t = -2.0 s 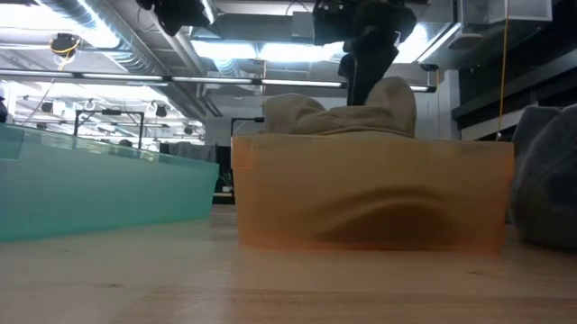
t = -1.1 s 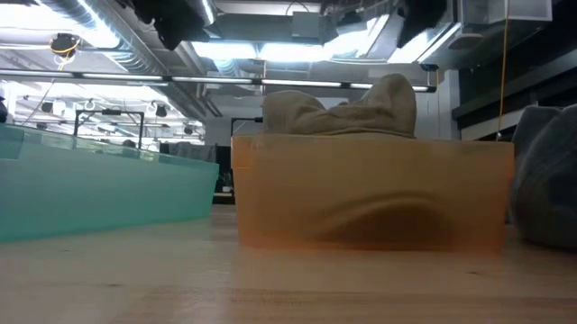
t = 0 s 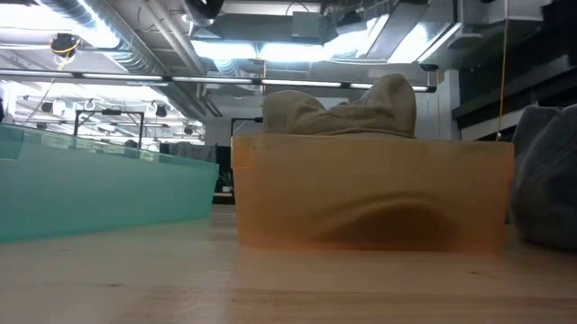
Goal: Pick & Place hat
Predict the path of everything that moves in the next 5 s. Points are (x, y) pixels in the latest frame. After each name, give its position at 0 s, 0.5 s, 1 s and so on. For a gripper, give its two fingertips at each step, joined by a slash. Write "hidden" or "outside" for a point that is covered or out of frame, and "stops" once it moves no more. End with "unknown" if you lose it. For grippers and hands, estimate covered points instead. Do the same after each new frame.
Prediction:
dark gray baseball cap: hidden hidden hidden hidden hidden hidden hidden (458, 144) (413, 85) (368, 25) (354, 13)
robot's left gripper: outside (266, 57)/(254, 43) (277, 73)/(272, 69) (272, 73)/(270, 72) (262, 60)/(260, 56) (262, 58)/(262, 53) (262, 58)/(262, 54) (262, 58)/(262, 54) (278, 25)/(282, 17) (276, 27)/(275, 1) (290, 44)/(287, 6)
robot's right gripper: (572, 22)/outside (488, 33)/(494, 60) (470, 124)/(477, 121) (458, 168)/(464, 160) (455, 178)/(462, 170) (457, 195)/(460, 185) (451, 185)/(452, 185) (437, 112)/(437, 112) (387, 4)/(387, 4) outside outside

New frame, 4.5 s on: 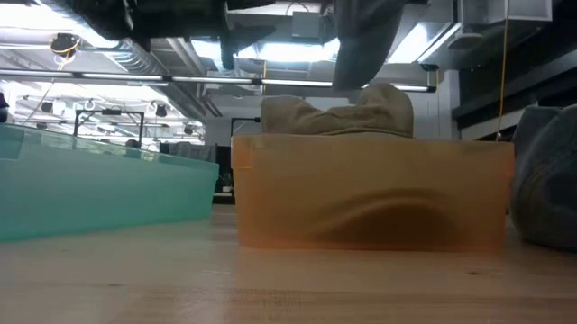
dark gray baseball cap: (368, 25) (354, 13) (345, 5) hidden hidden hidden hidden hidden (321, 0) (301, 0) (287, 2)
robot's left gripper: (276, 27)/(275, 1) (290, 44)/(287, 6) (305, 45)/(297, 5) (315, 16)/outside outside outside outside outside outside outside outside

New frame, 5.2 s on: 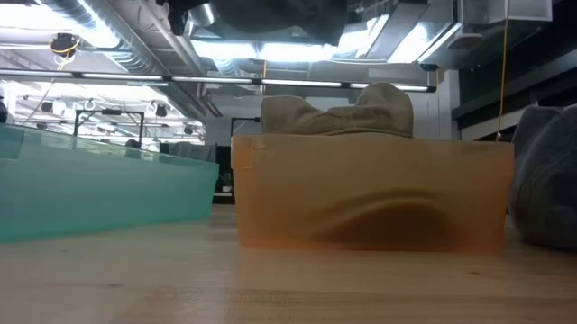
dark gray baseball cap: (282, 3) (282, 3) (277, 2) (277, 1) (277, 4) (274, 3) stops
robot's left gripper: outside outside outside outside (223, 3)/(223, 3) outside outside outside outside outside outside

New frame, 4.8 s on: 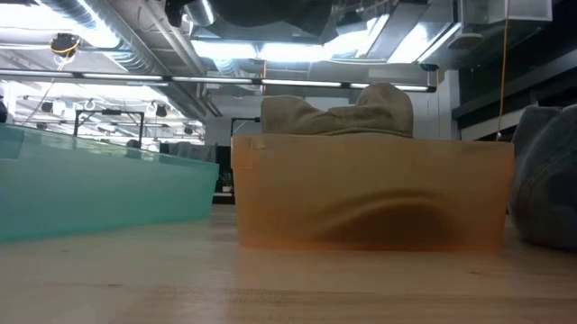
dark gray baseball cap: (272, 2) (273, 0) (279, 1) (302, 0) (327, 5) (316, 19) (277, 36) (230, 55) (182, 73) (175, 76) (176, 76)
robot's left gripper: outside outside outside (223, 10)/outside outside outside outside outside outside stops

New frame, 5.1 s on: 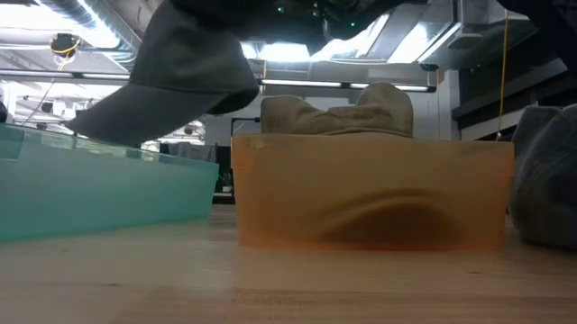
dark gray baseball cap: (177, 76) (177, 96) (164, 119) (147, 142) (147, 142) (147, 142) (147, 142) (151, 131) (133, 130) (134, 135) (134, 140)
robot's left gripper: outside outside outside outside (205, 26)/(204, 17) (186, 65)/(173, 54) (165, 101)/(148, 87) (157, 90)/(156, 89) (139, 91)/(140, 90) (140, 105)/(140, 97) (153, 107)/(149, 84)
robot's right gripper: outside (172, 0)/(173, 21) (176, 23)/(182, 59) (176, 13)/(178, 51) (211, 74)/(220, 108) (305, 43)/(304, 70) (372, 32)/(365, 54) (388, 19)/(381, 38) (398, 25)/(389, 41) (413, 30)/(402, 44) (418, 76)/(419, 86)

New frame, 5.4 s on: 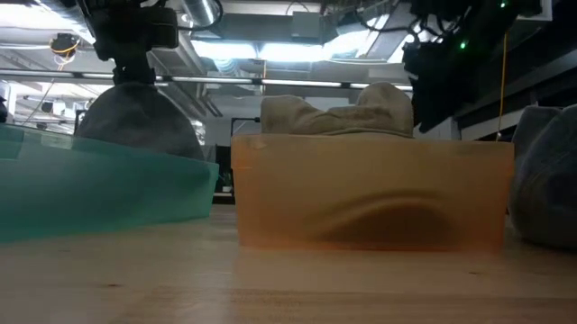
dark gray baseball cap: (135, 144) (138, 146) (138, 155) stops
robot's left gripper: (153, 107)/(149, 84) (164, 105)/(159, 85) (171, 110)/(169, 102) (210, 81)/(214, 73) (221, 64)/(229, 56) stops
robot's right gripper: (406, 126)/(421, 128) (404, 138)/(422, 141) (400, 136)/(418, 140) (384, 152)/(392, 155) (397, 193)/(397, 193) (447, 227)/(447, 227) (499, 214)/(499, 214) (412, 137)/(415, 139) (353, 113)/(357, 115) (332, 139)/(332, 139) (326, 150)/(326, 150)

